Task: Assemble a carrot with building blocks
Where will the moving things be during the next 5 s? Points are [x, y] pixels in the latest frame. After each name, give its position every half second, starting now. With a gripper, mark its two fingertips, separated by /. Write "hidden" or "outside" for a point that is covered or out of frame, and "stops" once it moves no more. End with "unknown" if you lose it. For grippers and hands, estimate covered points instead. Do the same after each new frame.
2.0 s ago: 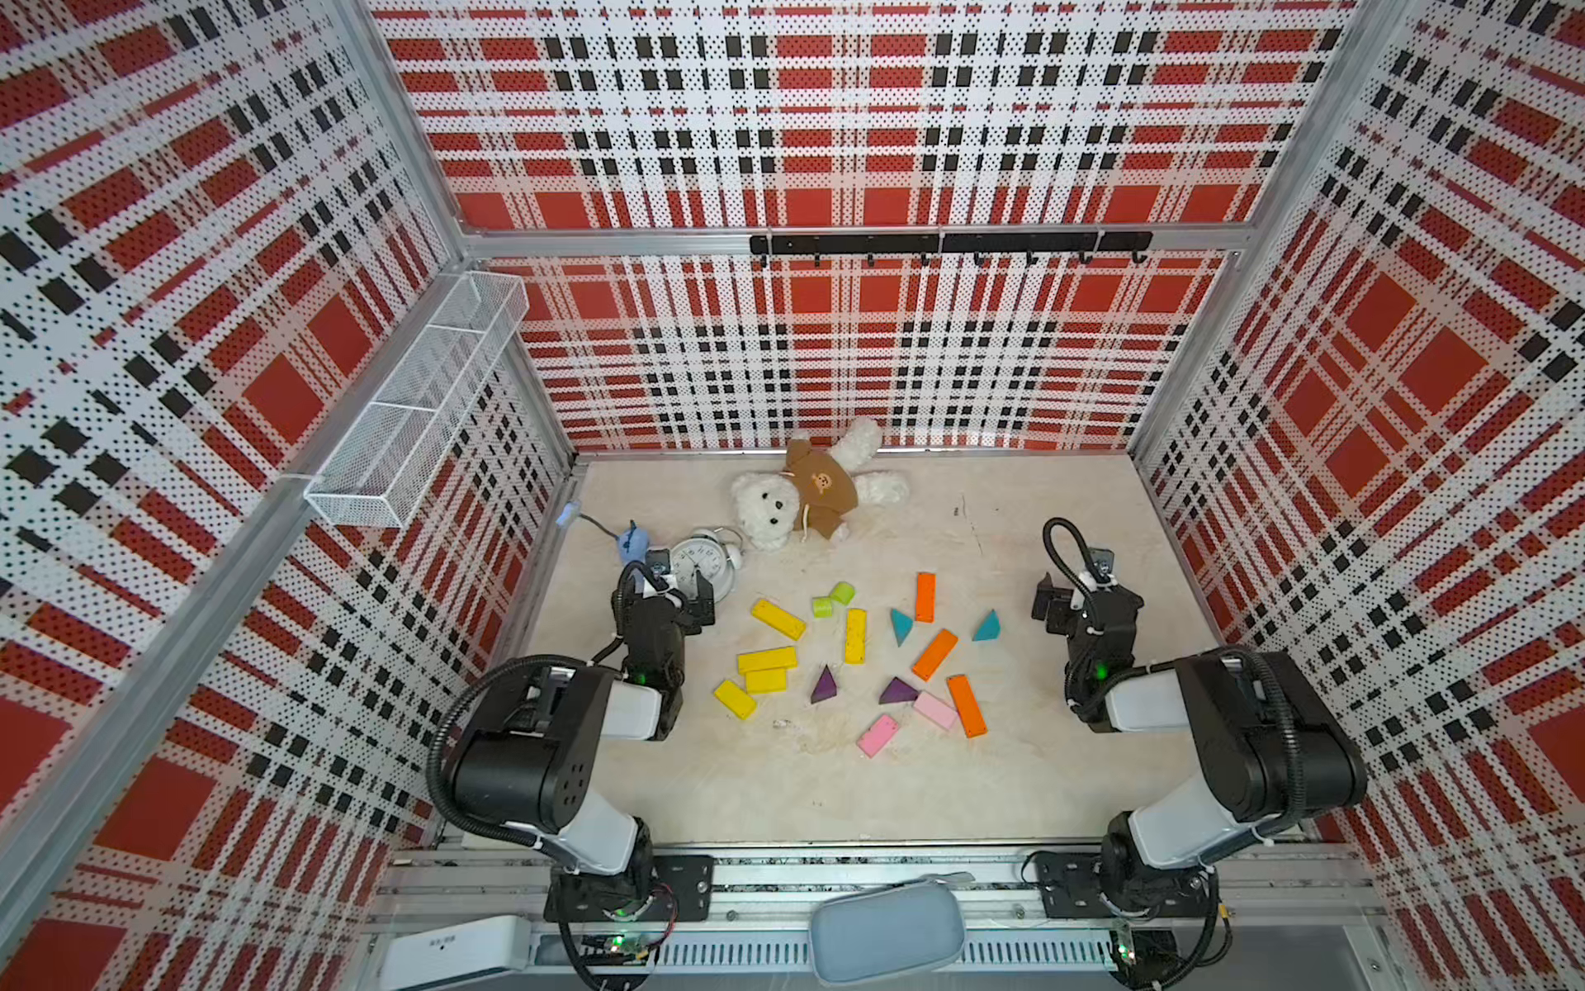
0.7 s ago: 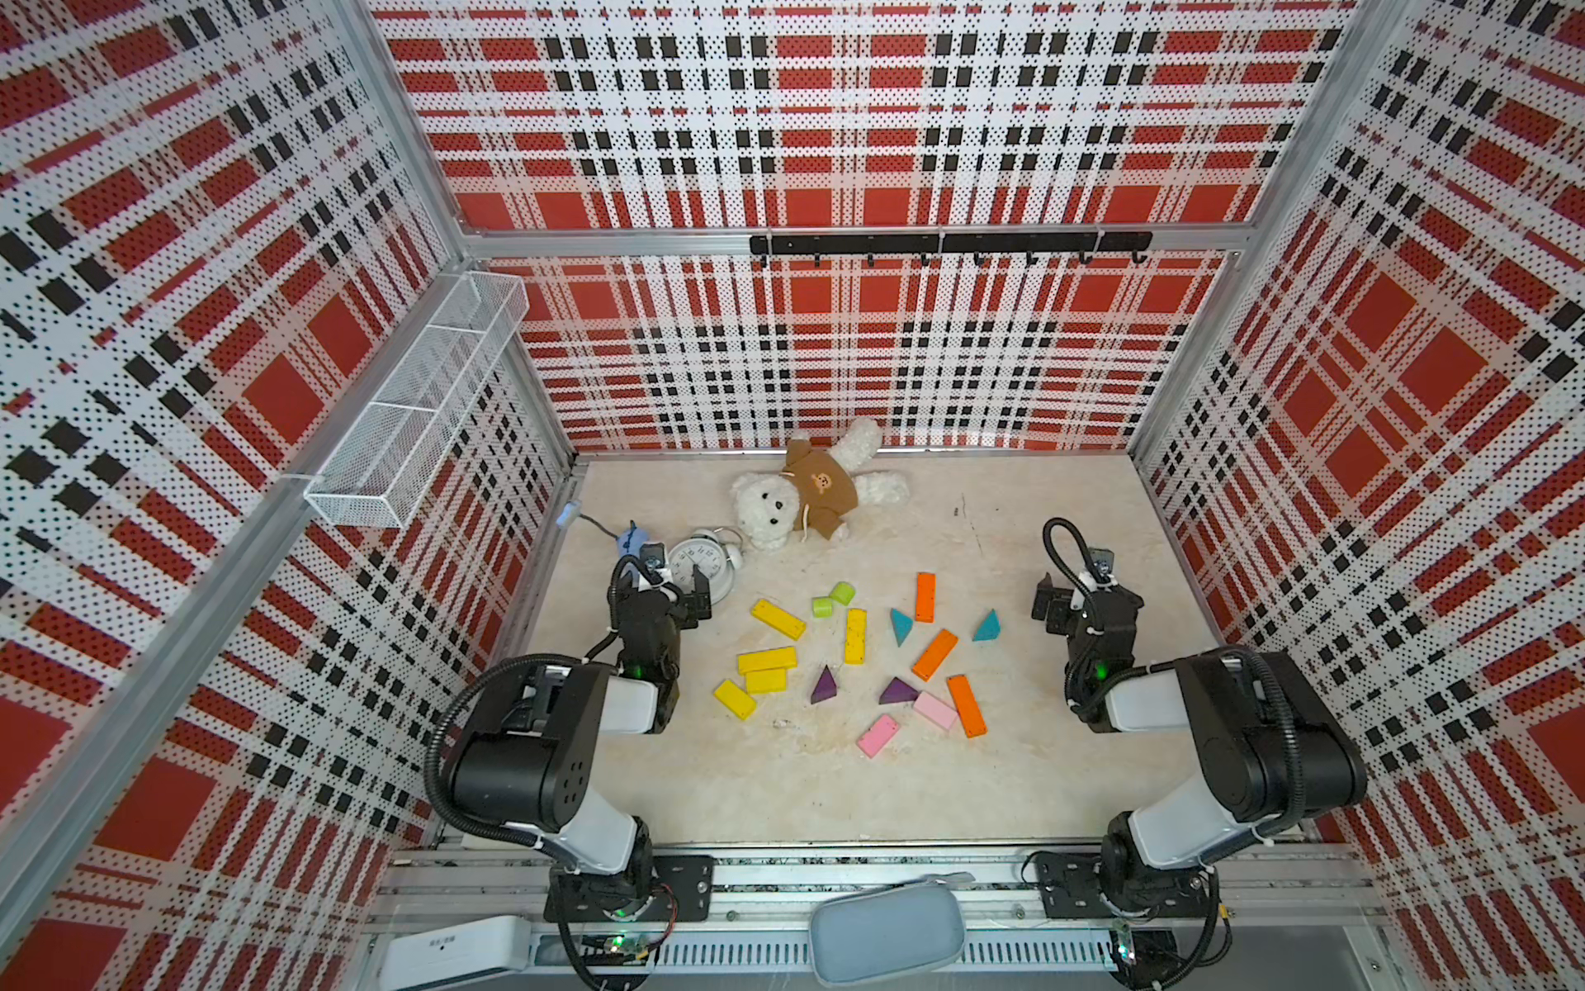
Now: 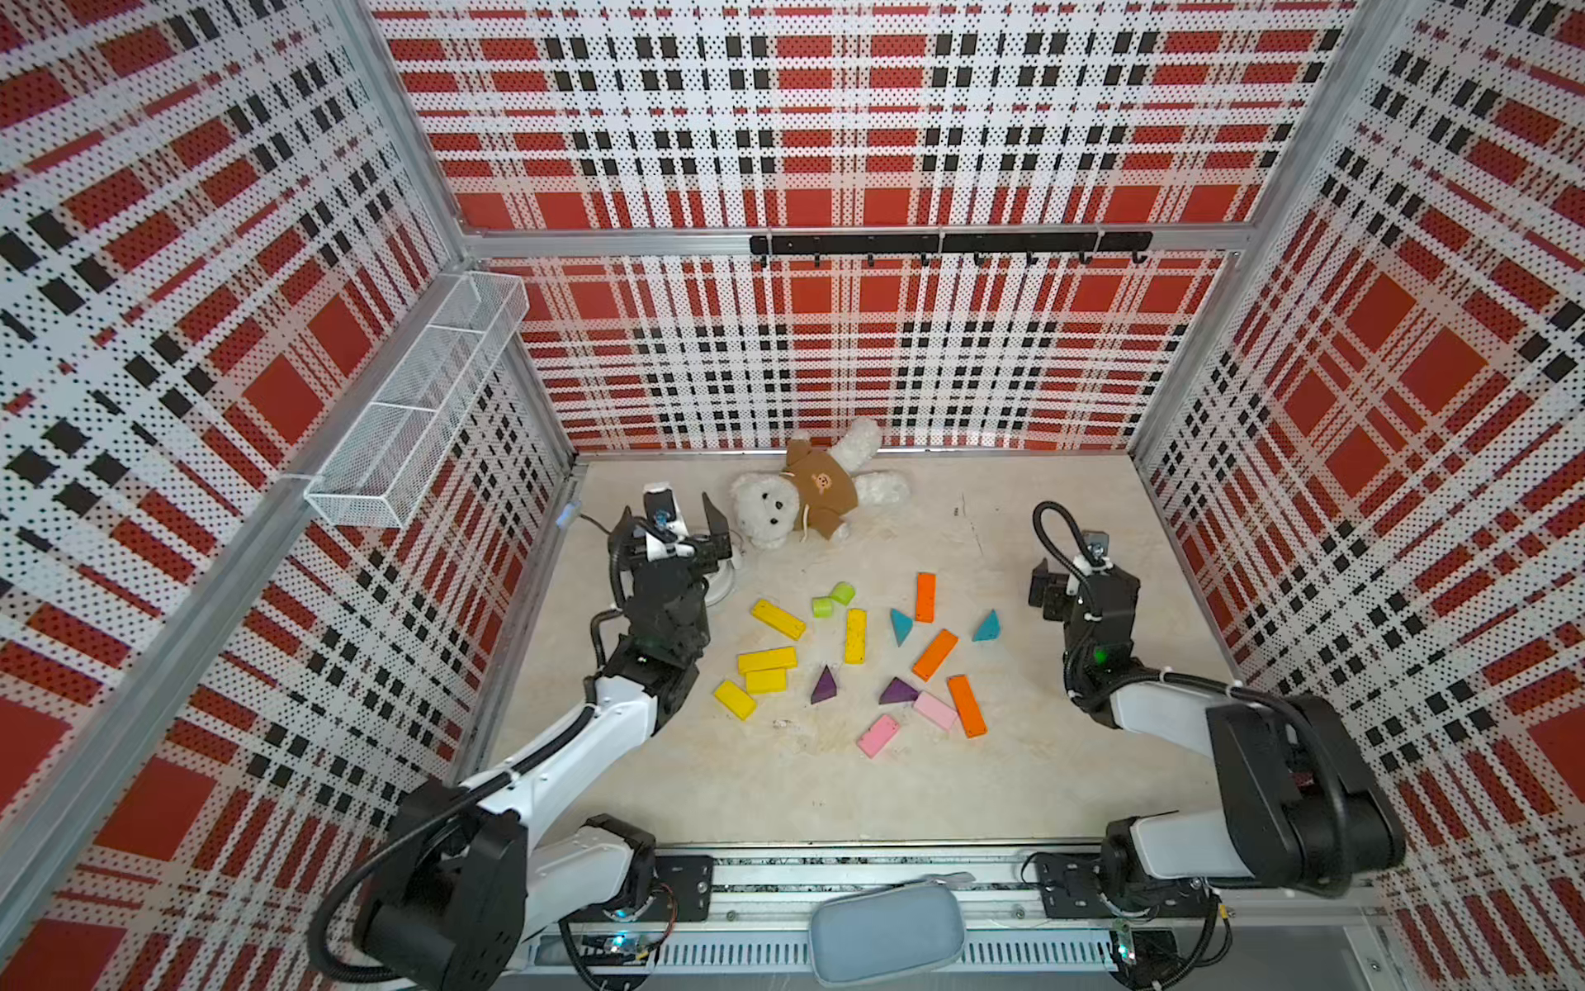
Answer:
robot's left gripper: [631, 509]/[705, 498] [614, 470]/[662, 441] [671, 474]/[704, 440] [765, 535]/[803, 506] [769, 541]/[806, 512] stops
robot's right gripper: [1046, 561]/[1111, 567] [1085, 517]/[1139, 542] [1022, 568]/[1061, 581] [974, 616]/[1011, 616] [979, 630]/[1016, 627] [978, 647]/[1017, 642] [973, 629]/[1011, 622] [968, 613]/[1004, 605] [969, 624]/[1002, 620] stops

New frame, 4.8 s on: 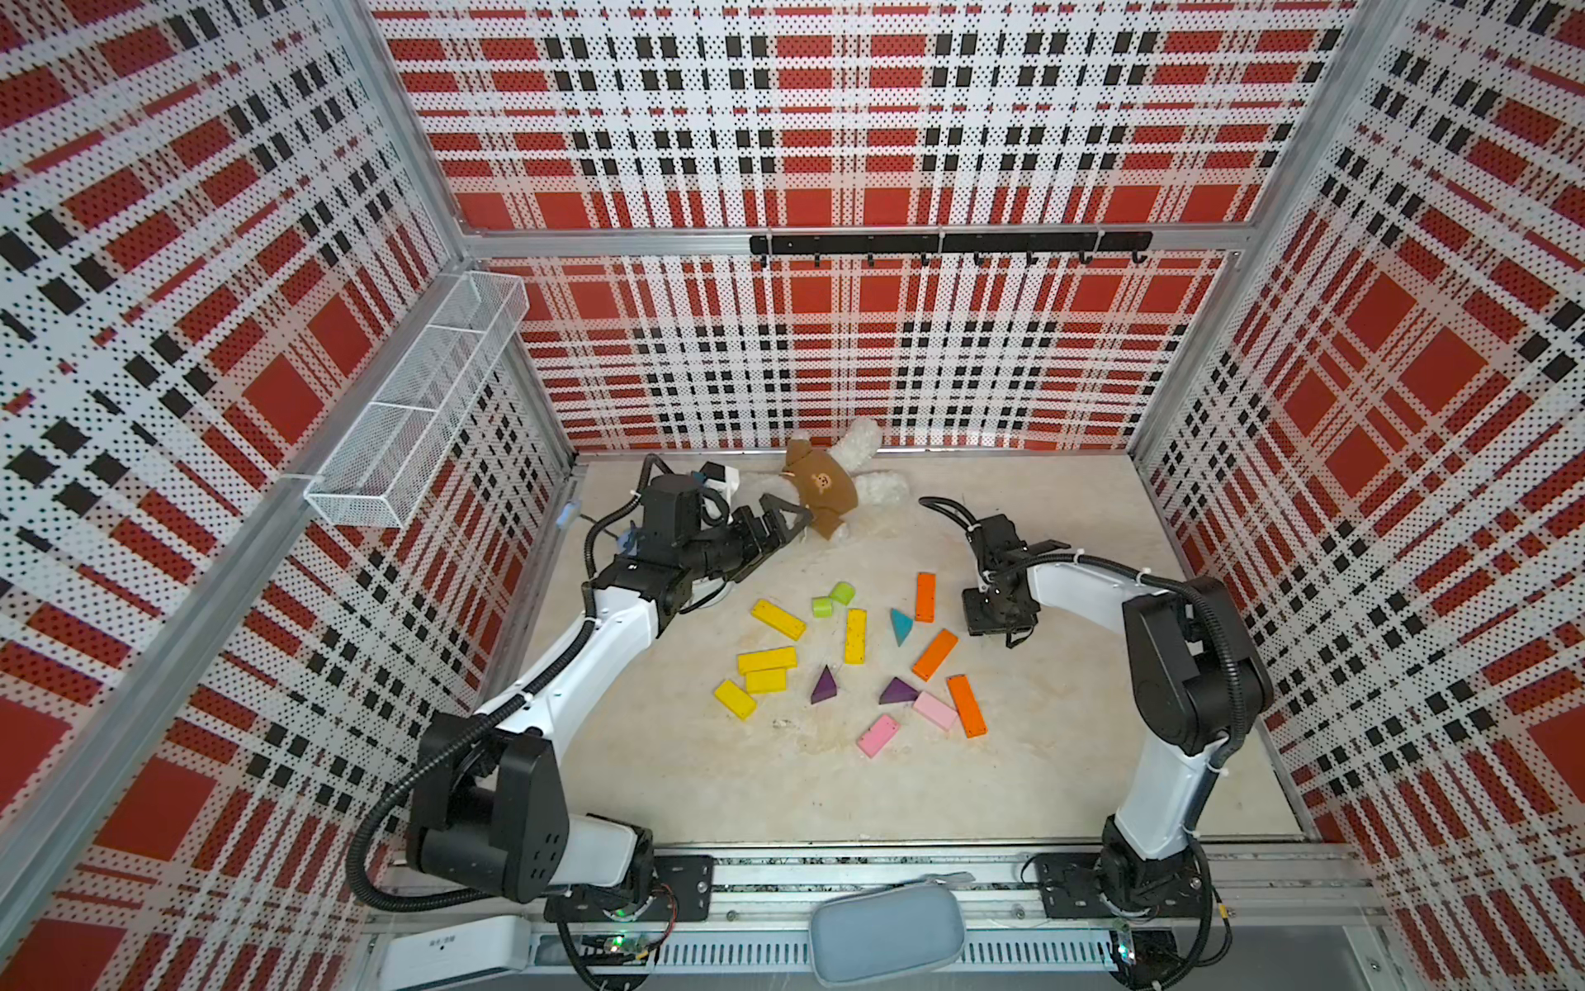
robot's right gripper: [971, 626]/[999, 624] [966, 624]/[999, 620] [961, 619]/[994, 615] [964, 623]/[996, 619] [964, 620]/[990, 617] [963, 602]/[987, 601] [963, 589]/[989, 588] [961, 588]/[995, 587] [897, 574]/[925, 569] [829, 591]/[857, 581] [830, 593]/[857, 583]

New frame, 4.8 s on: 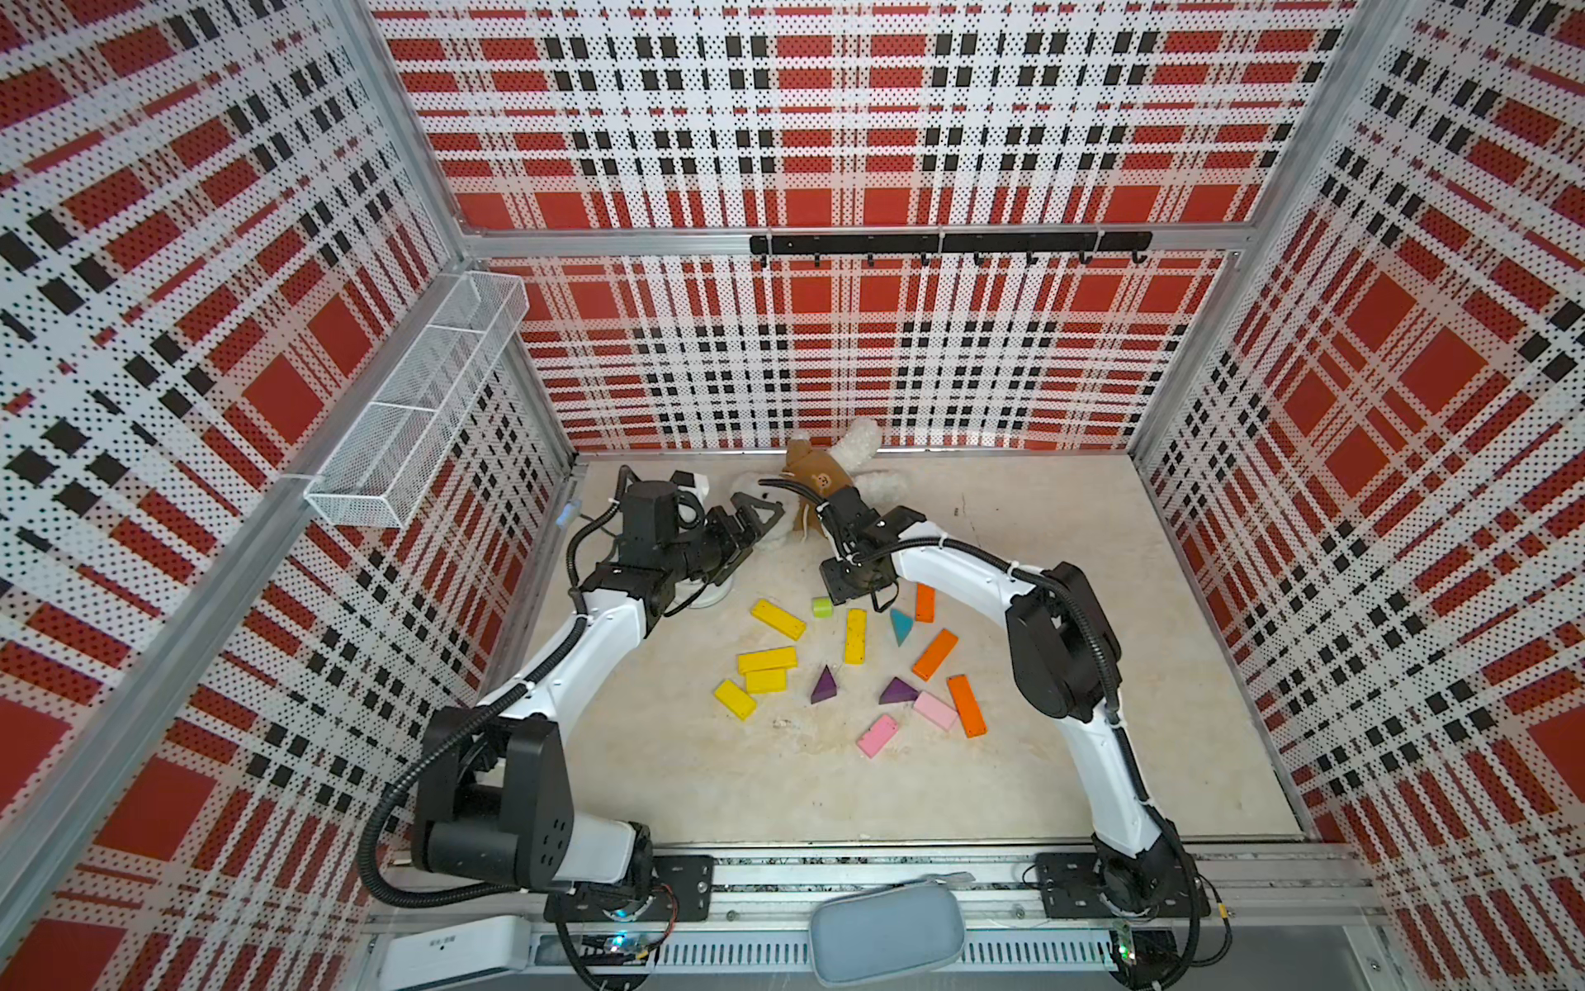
robot's right gripper: [831, 592]/[859, 582] [833, 598]/[859, 587] [836, 602]/[862, 591] [847, 597]/[873, 587] [854, 595]/[880, 587] [835, 579]/[861, 574] [842, 584]/[861, 580] [848, 589]/[870, 584] [854, 596]/[874, 590] [858, 595]/[876, 589] [865, 585]/[883, 580]

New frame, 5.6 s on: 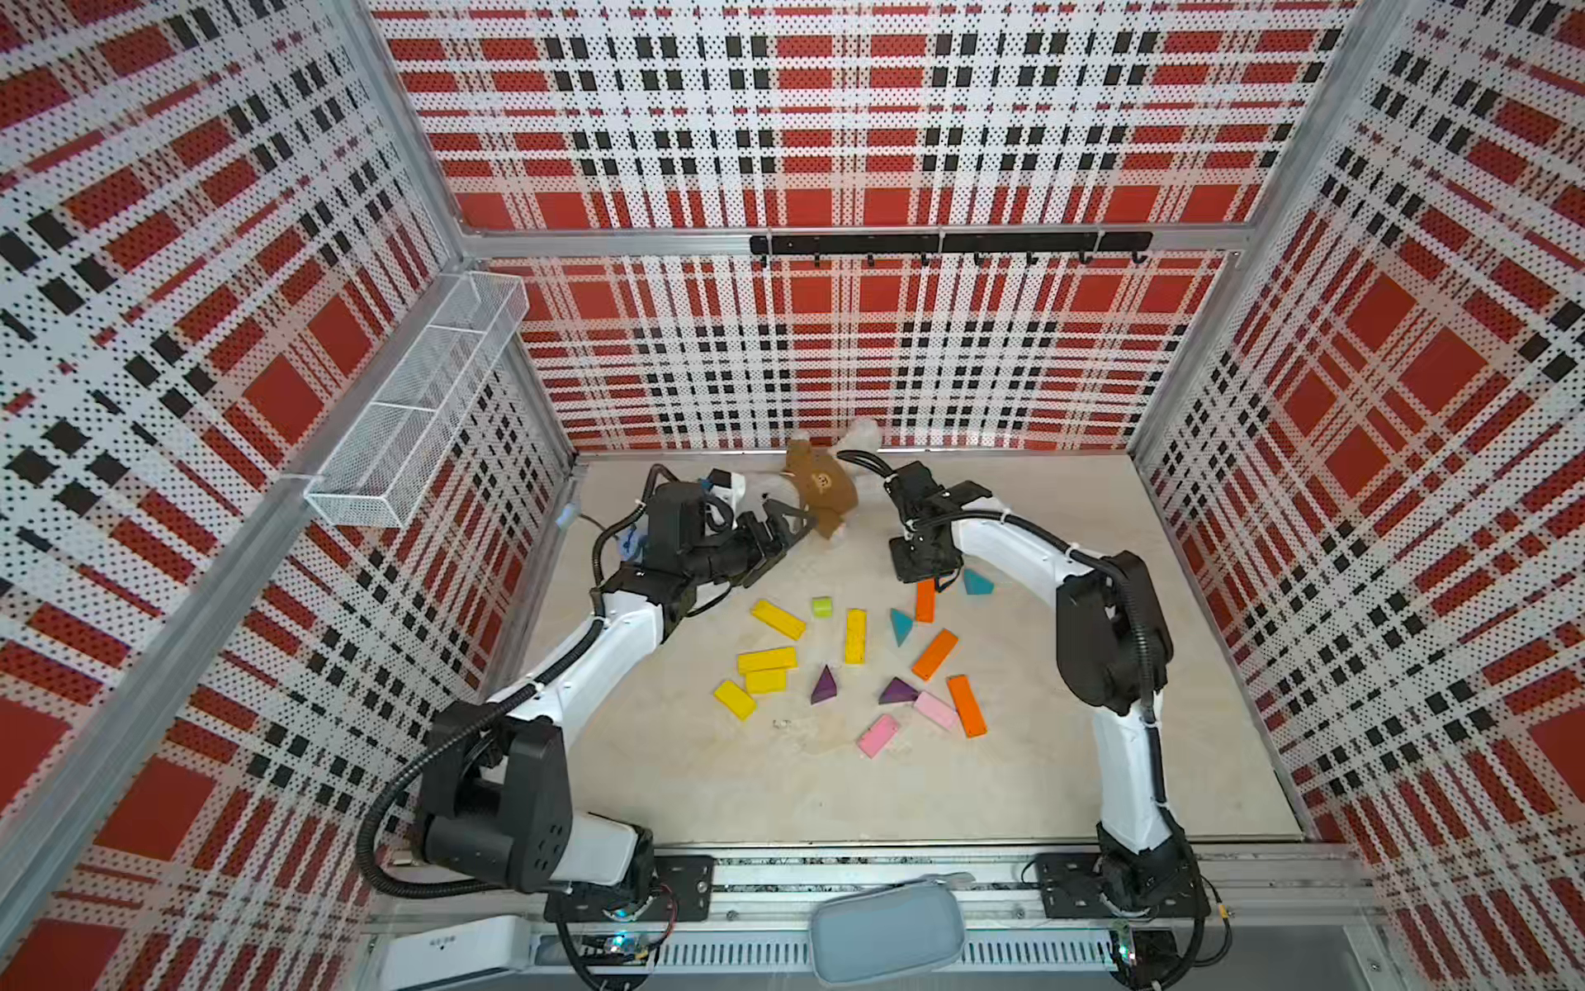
robot's left gripper: [785, 550]/[816, 520] [796, 555]/[828, 526] [798, 557]/[829, 528] [799, 558]/[831, 529] [810, 564]/[842, 536] stops
robot's right gripper: [907, 573]/[926, 570] [984, 567]/[1004, 567] [998, 577]/[1018, 577] [1000, 588]/[1020, 590] [1009, 609]/[1025, 611] [1009, 600]/[1021, 601] [1009, 598]/[1021, 599] [1021, 588]/[1031, 589] [1014, 586]/[1025, 587] stops

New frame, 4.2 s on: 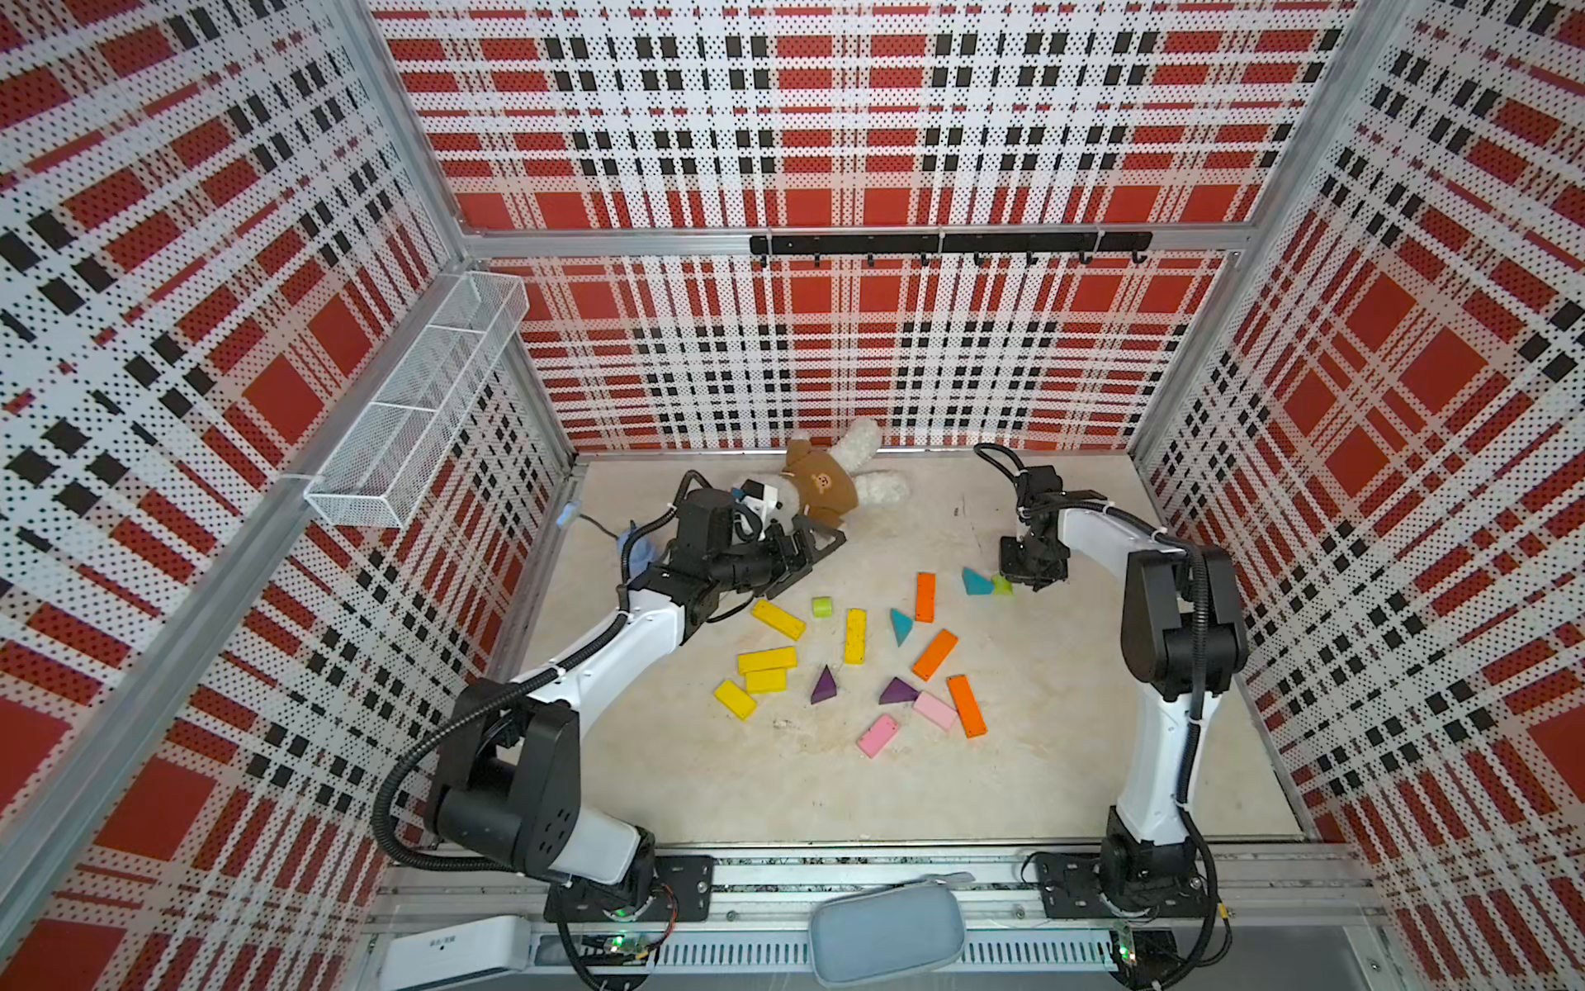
robot's left gripper: [812, 566]/[844, 538] [812, 566]/[844, 538] [806, 563]/[838, 534] [736, 536]/[764, 500] [751, 540]/[778, 503] [757, 542]/[784, 506] [767, 547]/[796, 512] stops
robot's right gripper: [1012, 579]/[1024, 580] [1007, 575]/[1022, 576] [1003, 570]/[1024, 572] [888, 588]/[915, 582] [892, 623]/[921, 615] [909, 623]/[935, 615] [913, 636]/[935, 629] [894, 644]/[919, 637] [883, 634]/[918, 620] stops

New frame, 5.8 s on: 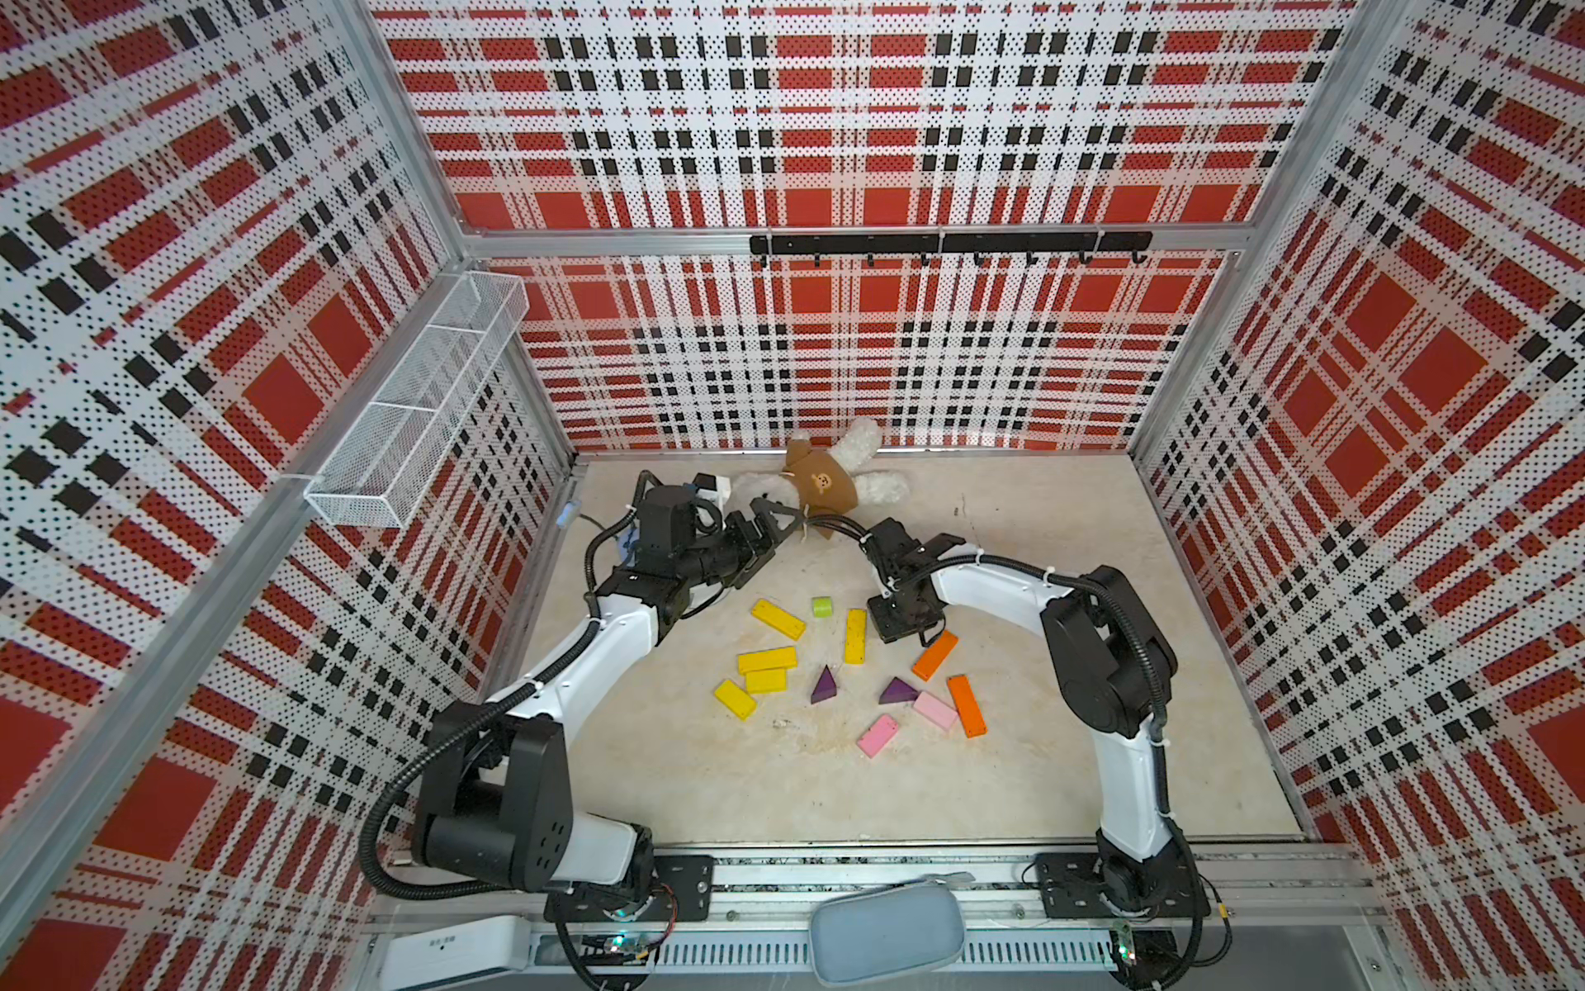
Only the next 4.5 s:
robot's left gripper: [775, 550]/[804, 516] [791, 557]/[822, 526] [859, 593]/[893, 574] stops
robot's right gripper: [881, 634]/[904, 626] [899, 603]/[921, 597] [976, 557]/[1000, 556] [1011, 571]/[1035, 572] [1011, 586]/[1035, 588] [1010, 587]/[1039, 590] [1008, 586]/[1039, 590] [1005, 580]/[1035, 586] [1002, 575]/[1032, 582] [1015, 558]/[1046, 566]

